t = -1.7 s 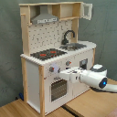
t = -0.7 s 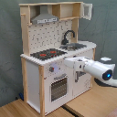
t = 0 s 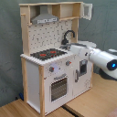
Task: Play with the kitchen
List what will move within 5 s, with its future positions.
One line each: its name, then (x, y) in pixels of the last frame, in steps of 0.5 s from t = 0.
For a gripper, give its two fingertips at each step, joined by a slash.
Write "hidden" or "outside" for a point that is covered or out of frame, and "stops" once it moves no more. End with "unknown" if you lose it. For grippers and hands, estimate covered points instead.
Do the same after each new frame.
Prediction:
gripper: (72, 46)/(81, 47) (79, 36)/(88, 39) (88, 26)/(96, 31) (93, 21)/(100, 28) (98, 18)/(104, 27) (104, 15)/(109, 25) (110, 12)/(114, 23) (114, 12)/(115, 23) (114, 13)/(115, 25) (115, 16)/(115, 22) (115, 17)/(115, 17)

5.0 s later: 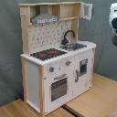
white toy microwave door with gray handle: (87, 11) (87, 11) (87, 11) (87, 11) (87, 11) (87, 11) (87, 11) (85, 11) (83, 11) (79, 12) (76, 12)
gripper: (115, 17)/(115, 17) (112, 15)/(112, 15) (111, 11)/(111, 11) (111, 9)/(111, 9) (108, 11)/(108, 11) (104, 12)/(104, 12) (100, 12)/(100, 12) (94, 10)/(94, 10) (89, 10)/(89, 10) (83, 10)/(83, 10) (77, 10)/(77, 10)

